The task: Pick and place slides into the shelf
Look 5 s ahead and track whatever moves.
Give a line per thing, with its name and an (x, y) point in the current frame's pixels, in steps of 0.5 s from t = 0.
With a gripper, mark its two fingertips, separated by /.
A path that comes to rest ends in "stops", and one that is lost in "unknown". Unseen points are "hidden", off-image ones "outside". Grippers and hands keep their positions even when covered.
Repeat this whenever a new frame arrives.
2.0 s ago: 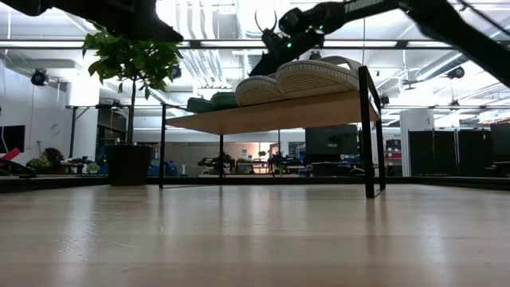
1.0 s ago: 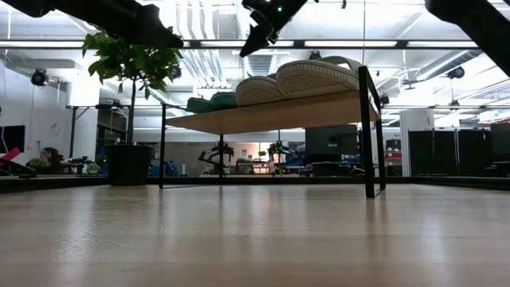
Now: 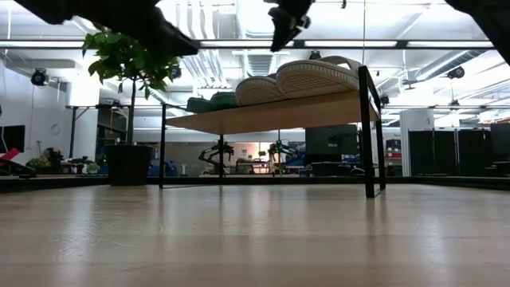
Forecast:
robot's left gripper: (186, 43)/(192, 51) (224, 65)/(226, 77) (235, 78)/(234, 90) (232, 74)/(230, 87) (232, 69)/(230, 82) (230, 63)/(226, 76) (231, 63)/(226, 75) (230, 69)/(224, 81) (229, 80)/(223, 91) (232, 83)/(226, 94) (235, 92)/(232, 99)
robot's right gripper: (271, 51)/(275, 50) (298, 25)/(300, 26) (320, 2)/(322, 3) (323, 2)/(325, 3) (325, 4)/(326, 5) (323, 2)/(324, 3) (323, 2)/(324, 3) (323, 2)/(324, 4) stops

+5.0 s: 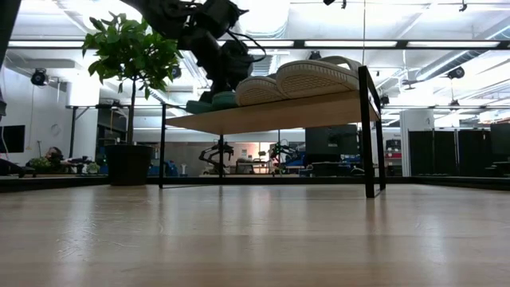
white slide sandal: (320, 78) (325, 75) (330, 73) stops
robot's left gripper: (235, 92)/(232, 99) (237, 93)/(237, 93) (241, 91)/(241, 91) (240, 94)/(239, 98) (232, 83)/(227, 93) (232, 31)/(227, 27) (211, 1)/(211, 0) (165, 2)/(165, 2) (144, 17)/(144, 17) (126, 48)/(126, 48) (129, 78)/(129, 78)
robot's right gripper: (326, 4)/(327, 5) (327, 5)/(328, 6) (327, 5)/(328, 6) (327, 5)/(328, 6) (327, 5)/(328, 6) outside outside outside/(338, 0) (342, 15)/(342, 17) (346, 23)/(346, 25) (343, 16)/(341, 19)

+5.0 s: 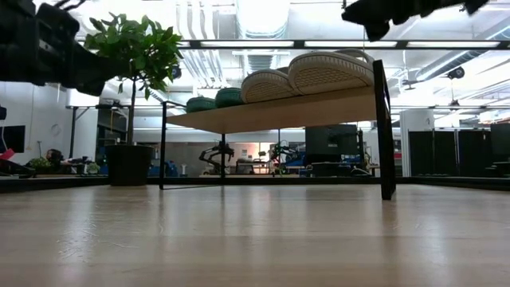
robot's left gripper: (129, 78)/(129, 78) (129, 82)/(129, 82) (127, 86)/(127, 86) (127, 86)/(127, 86) stops
robot's right gripper: (343, 16)/(341, 19) (378, 38)/(375, 42) (419, 41)/(415, 44) (420, 72)/(416, 74) (422, 81)/(418, 83) (415, 69)/(415, 69) stops

